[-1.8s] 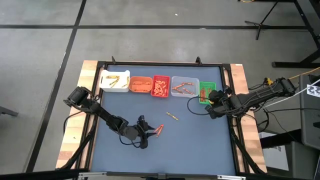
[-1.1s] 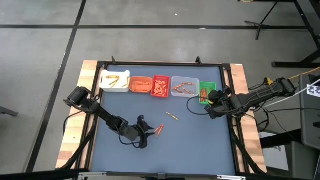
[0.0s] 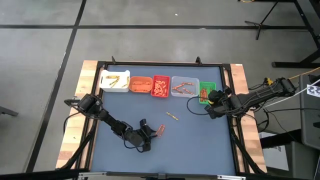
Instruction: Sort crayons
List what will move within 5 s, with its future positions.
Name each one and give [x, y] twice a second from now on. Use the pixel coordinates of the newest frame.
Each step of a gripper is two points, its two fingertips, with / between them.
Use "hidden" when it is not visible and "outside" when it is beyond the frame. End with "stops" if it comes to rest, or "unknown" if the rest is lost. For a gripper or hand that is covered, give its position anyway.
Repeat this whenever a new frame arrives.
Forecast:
orange crayon: [159, 129] [162, 130] [162, 125] [162, 121] stops
orange crayon: [162, 132] [166, 135] [173, 142] [179, 148] [183, 152] [183, 152] [182, 152] [182, 152] [175, 147] [174, 132] [168, 110]
robot's left gripper: [156, 131]/[157, 135] [157, 131]/[157, 132] [157, 127]/[157, 127] [158, 122]/[158, 122] stops
robot's right gripper: [209, 96]/[212, 93] [206, 97]/[209, 94] [197, 105]/[199, 102] [186, 133]/[185, 128] [187, 150]/[184, 146] [187, 152]/[184, 148] [186, 150]/[185, 150] [184, 149]/[184, 149] [178, 145]/[178, 145] [176, 134]/[176, 133] [173, 110]/[172, 109]

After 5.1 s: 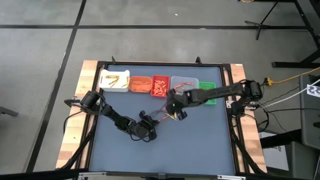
orange crayon: [162, 119] [162, 119] [162, 119] [162, 119] [162, 119] [162, 119] [162, 119] [162, 119] [163, 119] [172, 118] [189, 113]
orange crayon: [166, 105] [151, 91] [142, 89] [141, 85] [140, 84] [138, 85] stops
robot's left gripper: [159, 121]/[159, 121] [159, 121]/[159, 121] [159, 121]/[159, 121] [159, 121]/[159, 121] [159, 121]/[159, 121] [159, 121]/[159, 121] [159, 121]/[159, 121] [159, 121]/[159, 121] [159, 121]/[159, 121] [164, 122]/[165, 122] [181, 115]/[181, 115]
robot's right gripper: [170, 106]/[170, 106] [155, 92]/[155, 92] [146, 87]/[146, 87] [147, 84]/[147, 84] [147, 85]/[147, 81] [147, 86]/[147, 82] [154, 80]/[154, 77] [172, 84]/[172, 80] [190, 91]/[189, 87] [196, 104]/[197, 100] [193, 110]/[193, 106]

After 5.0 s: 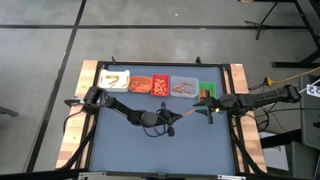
orange crayon: [189, 113] [190, 103] [189, 94] [194, 94] [199, 94] [204, 94] stops
robot's left gripper: [181, 115]/[181, 115] [184, 106]/[185, 106] [184, 97]/[184, 98] [192, 88]/[192, 88] [205, 93]/[205, 93] [203, 96]/[204, 98] [203, 97]/[204, 100] [204, 104]/[205, 108] [193, 106]/[193, 109] [182, 111]/[182, 115] [181, 112]/[181, 115]
robot's right gripper: [193, 110]/[193, 106] [198, 105]/[198, 100] [201, 101]/[201, 96] [201, 109]/[201, 105] [202, 113]/[201, 108] [202, 113]/[200, 108] [202, 113]/[200, 108] [202, 112]/[201, 108] [203, 109]/[203, 104] [204, 107]/[204, 103] [202, 107]/[201, 103]

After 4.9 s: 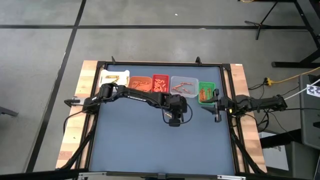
robot's left gripper: [182, 112]/[182, 115] [174, 113]/[174, 117] [167, 115]/[167, 118] [169, 114]/[169, 117] [174, 110]/[173, 113] [171, 109]/[171, 112] [171, 110]/[170, 112] [171, 111]/[171, 111] [171, 110]/[171, 110] [163, 100]/[163, 100] [142, 83]/[142, 84]

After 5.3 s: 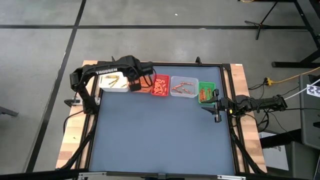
robot's left gripper: [133, 77]/[133, 77] [121, 73]/[121, 73] [118, 79]/[118, 79] [117, 79]/[118, 82] [120, 79]/[122, 81] [124, 81]/[124, 81] [144, 80]/[144, 80] [137, 87]/[137, 87] [130, 93]/[130, 93] [129, 97]/[129, 97] [125, 96]/[125, 96]

